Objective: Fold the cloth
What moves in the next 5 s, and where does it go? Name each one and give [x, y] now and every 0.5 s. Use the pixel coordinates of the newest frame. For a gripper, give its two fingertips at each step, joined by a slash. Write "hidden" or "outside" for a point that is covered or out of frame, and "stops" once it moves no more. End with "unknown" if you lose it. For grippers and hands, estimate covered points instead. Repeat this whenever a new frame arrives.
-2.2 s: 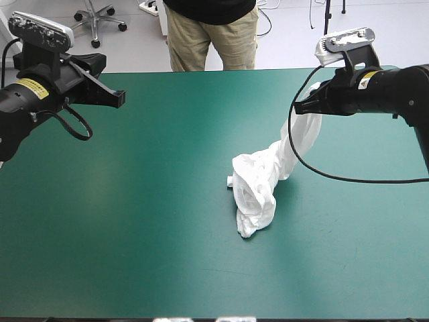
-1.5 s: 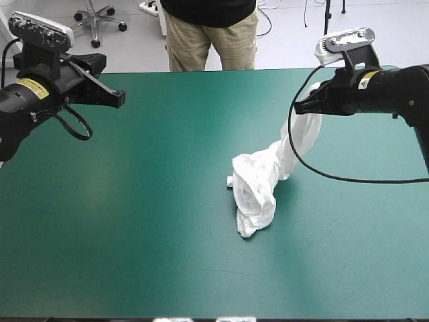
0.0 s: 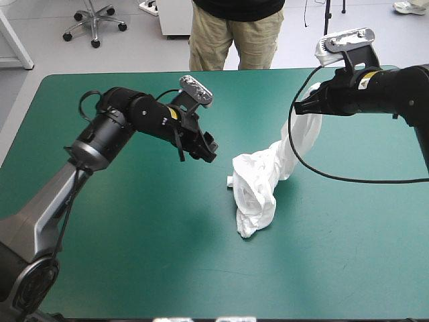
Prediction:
white cloth: [271, 168] [272, 168] [272, 168] [269, 168] [265, 168] [216, 143] [183, 108] [201, 173] [216, 225] stops
left gripper: [203, 138]/[217, 148] [222, 155]/[236, 163] [239, 164]/[244, 167] [231, 154]/[235, 156] [218, 141]/[221, 143] [137, 81]/[141, 84] [53, 9]/[58, 12] [94, 97]/[98, 99] [133, 165]/[138, 167] [161, 163]/[164, 164] [154, 168]/[160, 170]
right gripper: [311, 94]/[314, 91] [310, 94]/[313, 91] [310, 95]/[313, 91] [310, 96]/[313, 93] [310, 98]/[314, 95] [313, 88]/[316, 84] [324, 38]/[327, 32] [325, 115]/[328, 110] [321, 173]/[324, 170] [301, 167]/[304, 166] [297, 176]/[304, 175]

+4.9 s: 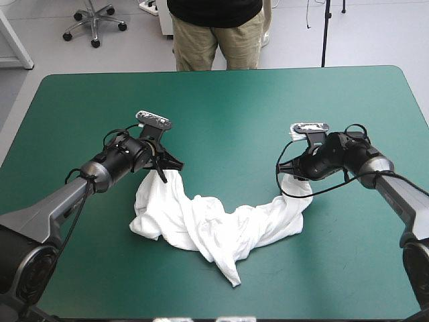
white cloth: [217, 225] [217, 225] [217, 225] [217, 225] [218, 225] [219, 225] [219, 225] [219, 225] [223, 223] [221, 193] [207, 130]
left gripper: [160, 169]/[164, 170] [136, 165]/[149, 168] [112, 161]/[135, 165] [107, 172]/[134, 176] [125, 209]/[148, 212] [135, 233]/[150, 235] [143, 234]/[147, 235] [143, 234]/[147, 235] [142, 216]/[146, 217] [129, 153]/[134, 155] [103, 62]/[107, 65]
right gripper: [294, 176]/[299, 175] [306, 176]/[318, 173] [317, 175]/[337, 170] [324, 175]/[348, 169] [322, 175]/[346, 170] [315, 174]/[339, 170] [303, 176]/[326, 174] [298, 180]/[313, 179] [304, 175]/[309, 174] [318, 138]/[322, 136] [348, 74]/[351, 69]

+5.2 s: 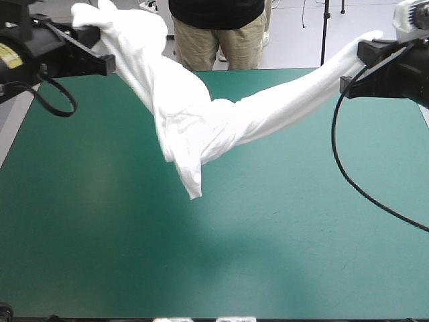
white cloth: [202, 109] [208, 162] [218, 206] [222, 209] stops
left gripper: [94, 31]/[99, 35] [95, 105]/[99, 109] [120, 174]/[124, 177] [142, 188]/[148, 190] [139, 187]/[149, 189] [123, 176]/[139, 179] [108, 166]/[130, 168] [122, 177]/[144, 177] [137, 186]/[151, 187] [145, 188]/[149, 188] [144, 188]/[149, 188]
right gripper: [358, 52]/[361, 46] [355, 119]/[359, 114] [336, 175]/[340, 172] [313, 189]/[317, 188] [311, 194]/[320, 193] [324, 186]/[341, 184] [337, 178]/[362, 174] [337, 178]/[362, 174] [336, 177]/[361, 174] [331, 181]/[355, 178] [320, 188]/[344, 187]

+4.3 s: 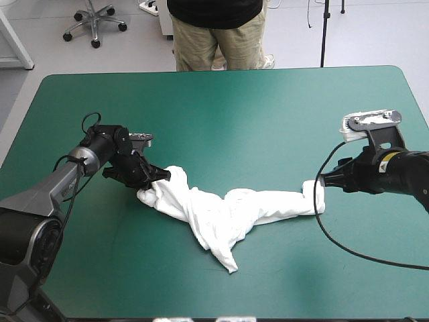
white cloth: [223, 209] [223, 209] [223, 209] [223, 208] [223, 202] [219, 160] [200, 132] [215, 176] [228, 213] stops
left gripper: [145, 188]/[149, 188] [145, 188]/[149, 188] [144, 188]/[148, 188] [142, 188]/[146, 188] [135, 180]/[139, 180] [101, 119]/[105, 122] [50, 53]/[55, 58] [95, 117]/[100, 120] [134, 173]/[138, 175] [123, 174]/[131, 175] [107, 153]/[129, 155]
right gripper: [335, 178]/[360, 174] [325, 185]/[349, 184] [314, 192]/[337, 193] [309, 195]/[326, 196] [316, 181]/[320, 180] [340, 110]/[344, 106] [363, 66]/[367, 60] [336, 121]/[340, 117] [313, 170]/[318, 168] [312, 177]/[321, 176] [315, 153]/[337, 151]

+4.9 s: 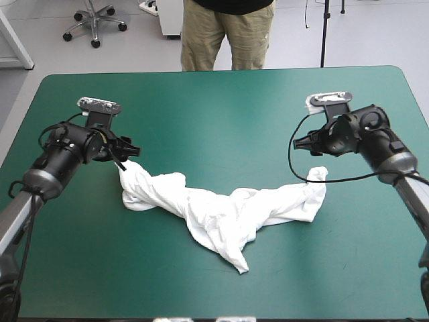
white cloth: [226, 211] [226, 211] [226, 211] [226, 211] [226, 211] [226, 211] [226, 211] [226, 211] [218, 162] [215, 140] [221, 158]
left gripper: [107, 150]/[129, 152] [106, 169]/[129, 171] [106, 188]/[128, 190] [113, 200]/[134, 202] [130, 204]/[139, 205] [134, 204]/[138, 204] [134, 204]/[138, 204] [133, 204]/[137, 204] [103, 137]/[107, 138] outside outside
right gripper: [314, 153]/[336, 151] [323, 151]/[346, 149] [332, 150]/[355, 147] [335, 151]/[359, 149] [331, 158]/[355, 155] [319, 170]/[341, 168] [313, 178]/[335, 179] [312, 182]/[323, 182] [330, 131]/[334, 128] [377, 44]/[382, 39] [383, 41]/[388, 36]

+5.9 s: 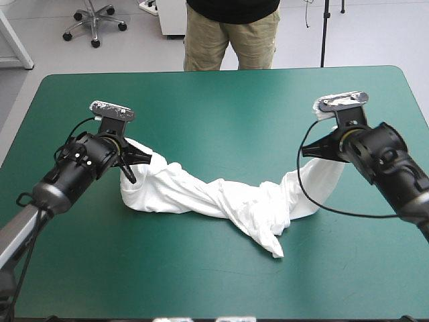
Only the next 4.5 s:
left gripper: [127, 149]/[131, 151] [126, 163]/[130, 165] [128, 173]/[137, 174] [119, 179]/[134, 181] [111, 186]/[130, 188] [108, 192]/[129, 194] [119, 196]/[134, 197] [130, 200]/[139, 201] [138, 203]/[142, 203] [138, 203]/[142, 203]
right gripper: [331, 138]/[335, 136] [323, 145]/[327, 144] [324, 146]/[331, 147] [333, 148]/[347, 149] [343, 150]/[363, 151] [342, 160]/[366, 162] [314, 194]/[335, 194] [286, 227]/[305, 227] [265, 255]/[284, 252] [267, 252]/[276, 249]

